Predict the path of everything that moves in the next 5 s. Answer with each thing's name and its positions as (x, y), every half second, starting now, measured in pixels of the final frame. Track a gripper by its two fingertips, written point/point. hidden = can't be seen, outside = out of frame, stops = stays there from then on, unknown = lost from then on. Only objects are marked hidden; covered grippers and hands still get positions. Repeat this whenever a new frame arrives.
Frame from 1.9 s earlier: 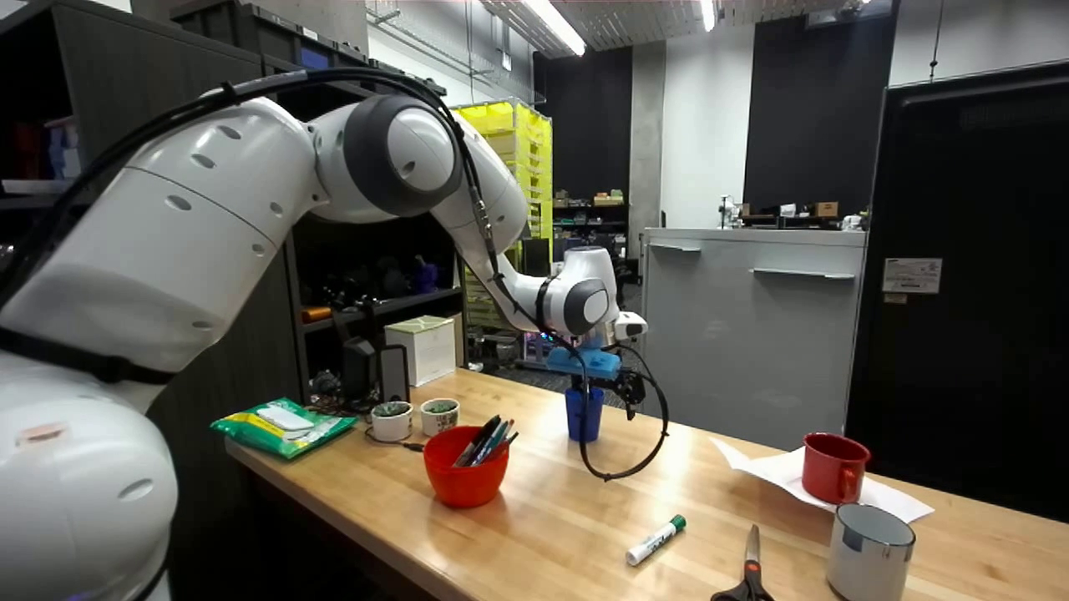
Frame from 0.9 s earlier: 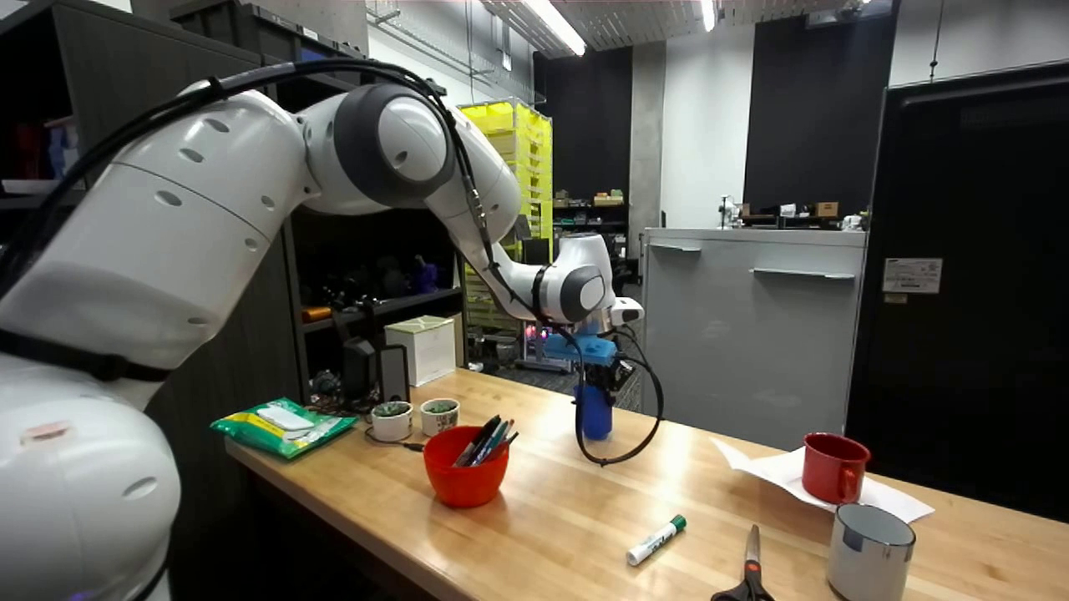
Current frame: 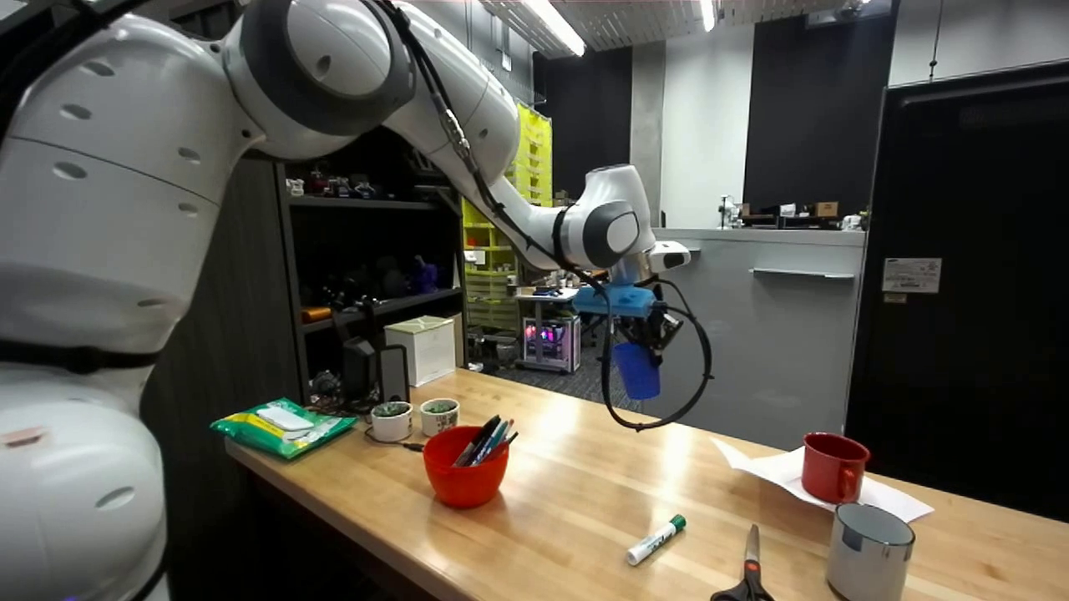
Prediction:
blue plastic cup: (636, 371) (693, 358) (697, 357) (730, 372) (781, 396) (835, 422) (894, 454) (935, 514) (910, 559) (871, 578) (860, 580)
gripper: (658, 364)/(655, 364) (718, 352)/(715, 352) (721, 353)/(718, 352) (750, 367)/(747, 366) (825, 396)/(821, 395) (875, 422)/(870, 420) (936, 458)/(931, 455) (986, 528)/(980, 524) (954, 594)/(949, 589) outside outside

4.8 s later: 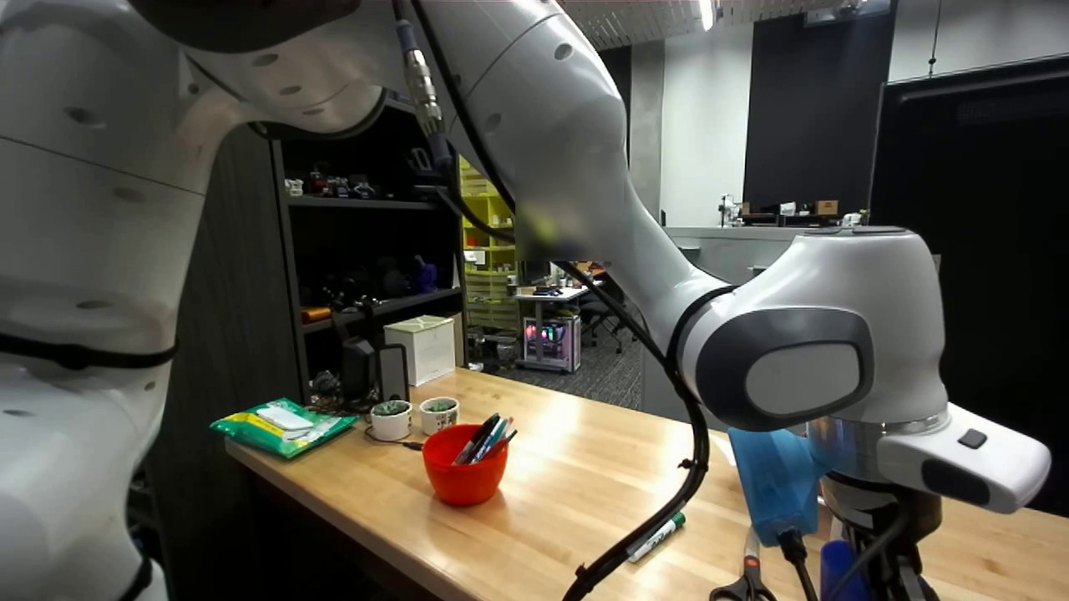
gripper: outside outside outside outside/(849, 552) (896, 482)/(816, 445) (823, 374)/(749, 363) (826, 379)/(752, 368) (817, 400)/(743, 386) (794, 425)/(718, 409) (740, 433)/(664, 418) (661, 455)/(591, 436)

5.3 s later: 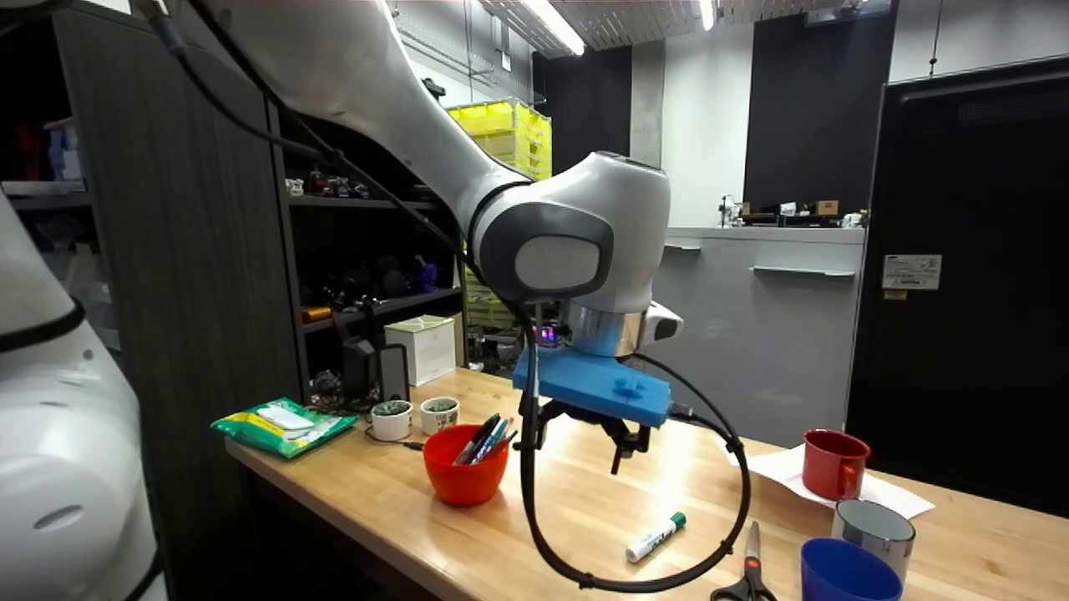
gripper: (611, 472)/(543, 450) (581, 481)/(514, 458) (569, 485)/(503, 462) (527, 447)/(466, 438) (503, 384)/(447, 390) (502, 383)/(446, 389) (502, 383)/(446, 389) (502, 383)/(446, 389) (502, 383)/(446, 389) (514, 378)/(461, 377) (505, 386)/(457, 381)

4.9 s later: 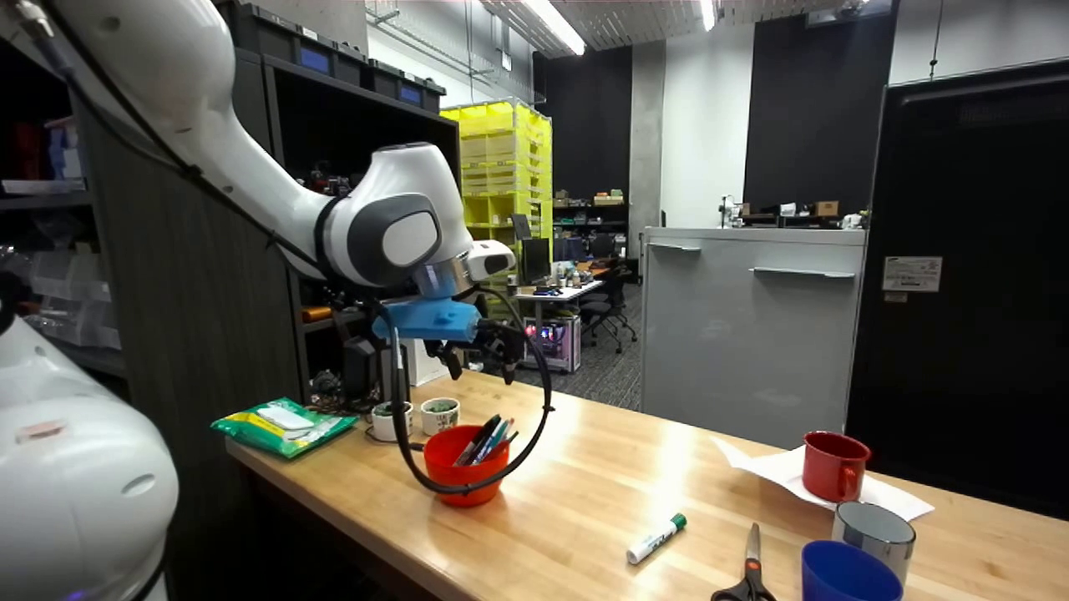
gripper: (510, 382)/(462, 378) (482, 399)/(436, 391) (457, 416)/(413, 403) (449, 423)/(409, 407) (458, 431)/(420, 412) (461, 439)/(424, 418) (469, 435)/(434, 412) (487, 432)/(453, 408) stops

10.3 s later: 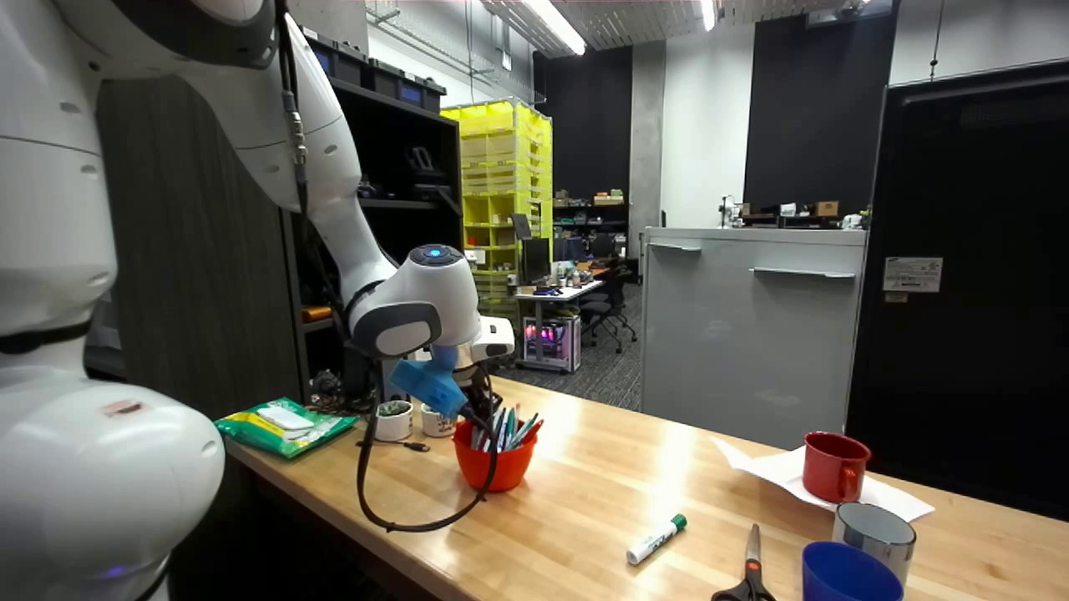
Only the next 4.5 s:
gripper: (482, 426)/(472, 420) (482, 424)/(472, 419) (476, 420)/(465, 415) (474, 421)/(462, 415) (482, 422)/(453, 407) (478, 418)/(460, 409) (469, 417)/(469, 416) (478, 417)/(468, 412) (489, 419)/(460, 405) (493, 419)/(457, 402)

